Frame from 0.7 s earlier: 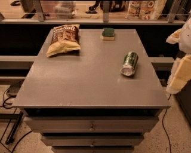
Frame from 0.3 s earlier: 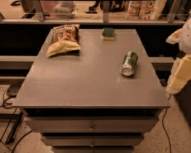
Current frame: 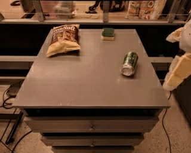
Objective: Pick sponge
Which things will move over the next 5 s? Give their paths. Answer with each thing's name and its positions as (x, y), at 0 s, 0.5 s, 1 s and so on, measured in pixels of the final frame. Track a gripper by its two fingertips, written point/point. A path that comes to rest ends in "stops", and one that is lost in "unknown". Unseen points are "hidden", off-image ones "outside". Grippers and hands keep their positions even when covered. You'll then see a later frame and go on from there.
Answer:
robot gripper with yellow fingers: (166, 88)/(167, 39) (149, 71)/(160, 28) (137, 62)/(153, 24) (128, 56)/(146, 24) (120, 51)/(140, 23) (111, 47)/(131, 25) (109, 46)/(127, 26) (107, 45)/(125, 27) (101, 43)/(119, 28) (97, 41)/(114, 30) (97, 41)/(113, 30)

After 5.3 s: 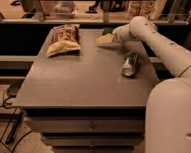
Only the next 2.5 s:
robot gripper with yellow fingers: (97, 41)/(112, 30) (96, 40)/(110, 30) (98, 40)/(109, 31) (99, 39)/(107, 31) (100, 38)/(106, 32) (101, 38)/(105, 32)

